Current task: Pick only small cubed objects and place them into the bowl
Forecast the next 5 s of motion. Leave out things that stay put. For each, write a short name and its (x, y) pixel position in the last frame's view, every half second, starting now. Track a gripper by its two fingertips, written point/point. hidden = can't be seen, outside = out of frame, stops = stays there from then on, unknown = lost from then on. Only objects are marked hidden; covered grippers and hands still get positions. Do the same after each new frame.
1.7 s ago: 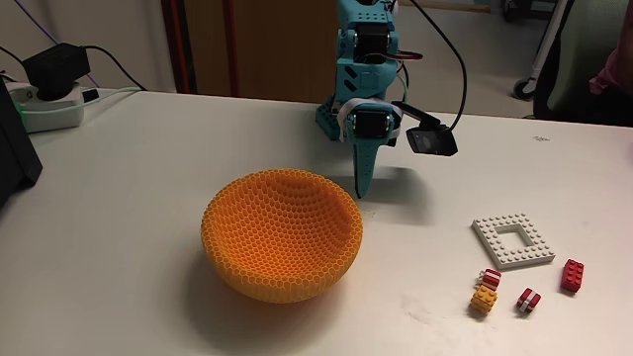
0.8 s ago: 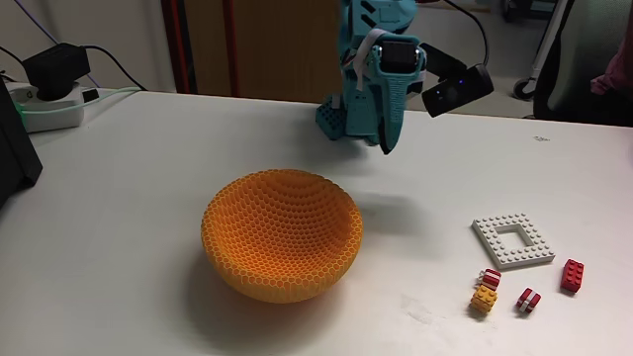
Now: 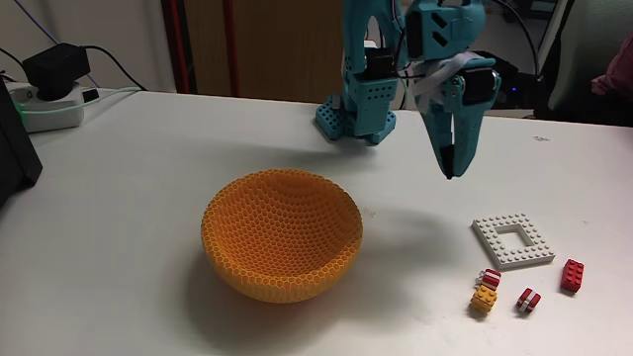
yellow cube brick: (484, 299) (484, 299) (484, 299) (484, 299) (484, 299) (483, 300) (474, 291) (373, 208) (330, 205) (306, 225) (282, 245)
teal robot gripper: (446, 176)/(451, 179) (459, 225)/(482, 236) (470, 267)/(508, 284) (473, 280)/(510, 297) (474, 292)/(510, 309) (468, 300)/(498, 314) (462, 298)/(483, 308) (365, 217)/(382, 223) (377, 208)/(399, 215) (422, 220)/(449, 230) (467, 233)/(500, 244)

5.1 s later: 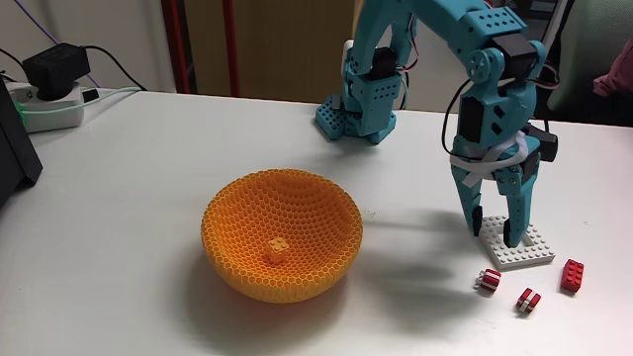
red and white striped cube: (489, 280) (489, 280) (489, 280) (489, 280) (485, 277) (446, 215) (344, 234) (295, 248) stops
teal robot gripper: (476, 235)/(510, 247) (477, 251)/(512, 264) (478, 267)/(513, 281) (471, 277)/(505, 292) (471, 279)/(494, 289) (436, 220)/(457, 224) (328, 211)/(347, 226) (323, 196)/(352, 207) (517, 231)/(564, 242) (515, 262)/(555, 279) (515, 283)/(551, 301)

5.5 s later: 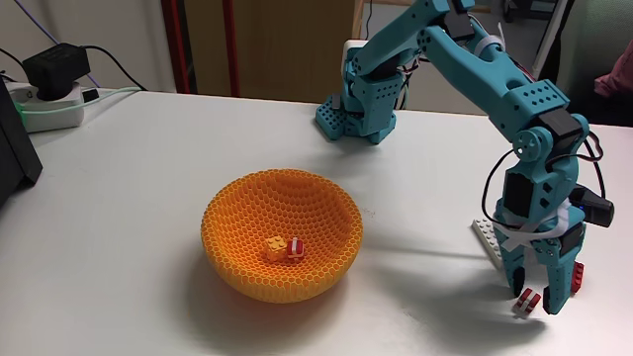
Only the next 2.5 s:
red and white striped cube: (528, 301) (529, 303) (521, 302) (439, 287) (357, 273) (275, 259)
teal robot gripper: (516, 297)/(550, 313) (521, 301)/(543, 311) (515, 299)/(532, 309) (441, 253)/(454, 262) (368, 208)/(376, 216) (294, 163)/(298, 169)

